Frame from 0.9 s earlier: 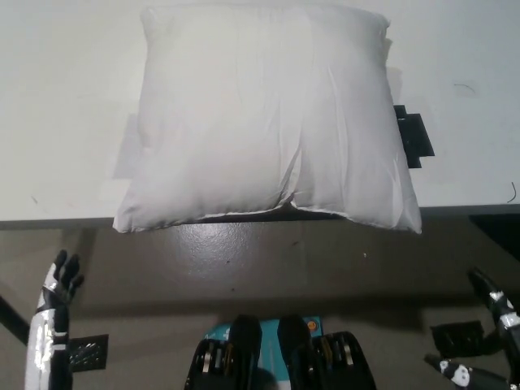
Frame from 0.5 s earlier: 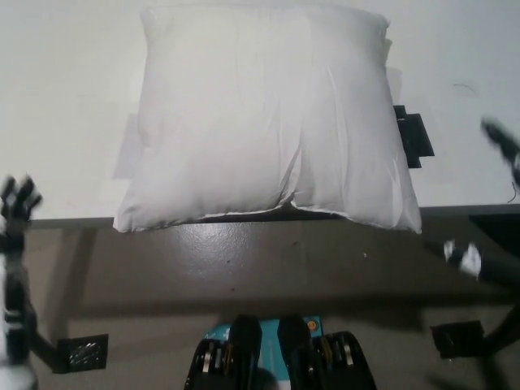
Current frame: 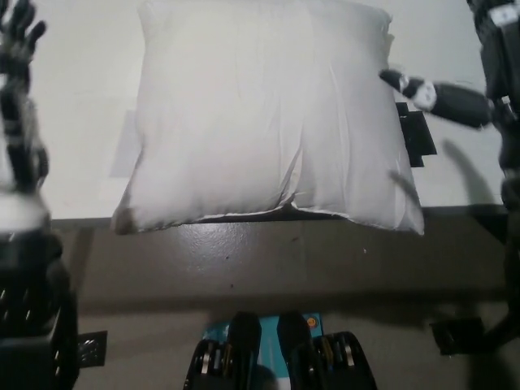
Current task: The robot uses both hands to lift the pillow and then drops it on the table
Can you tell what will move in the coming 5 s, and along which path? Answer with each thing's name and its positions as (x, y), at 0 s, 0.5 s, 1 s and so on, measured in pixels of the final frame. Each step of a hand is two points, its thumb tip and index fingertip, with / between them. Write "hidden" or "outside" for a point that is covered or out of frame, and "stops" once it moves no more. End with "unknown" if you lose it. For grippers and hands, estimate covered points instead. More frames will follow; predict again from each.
white pillow: (267, 110) (267, 110) (267, 110) (267, 110) (272, 107) (293, 93) (299, 94) (293, 101) (289, 101) (290, 85) (297, 50)
left robot hand: (4, 16)/(6, 0) (80, 12)/(80, 0) (93, 41)/(97, 34) (97, 80)/(95, 78) (128, 72)/(126, 77) (177, 45)/(173, 57) (195, 54)/(187, 69) (192, 76)/(187, 90) (184, 76)/(183, 91) (182, 55)/(182, 70) (167, 17)/(170, 26)
right robot hand: (380, 74)/(463, 0) (368, 0)/(439, 0) (375, 48)/(427, 0) (375, 85)/(421, 44) (377, 84)/(416, 54) (388, 75)/(403, 52) (389, 77)/(403, 57) (379, 78)/(393, 59) (373, 82)/(386, 63) (376, 53)/(392, 32) (395, 15)/(420, 7)

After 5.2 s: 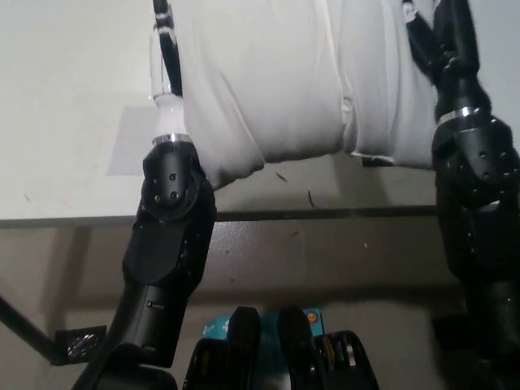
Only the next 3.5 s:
white pillow: (301, 34) (317, 8) (305, 102) (302, 120) stops
left robot hand: (158, 0)/(163, 7) (172, 0)/(175, 0) (203, 63)/(194, 77) (201, 98)/(187, 106) (167, 104)/(162, 94) (113, 176)/(115, 151) (89, 259)/(98, 242) (82, 266)/(90, 251)
right robot hand: (405, 0)/(435, 0) (437, 0)/(465, 0) (386, 82)/(405, 61) (383, 99)/(398, 75) (413, 127)/(452, 85) (481, 248)/(516, 176) (457, 347)/(510, 265) (452, 350)/(502, 266)

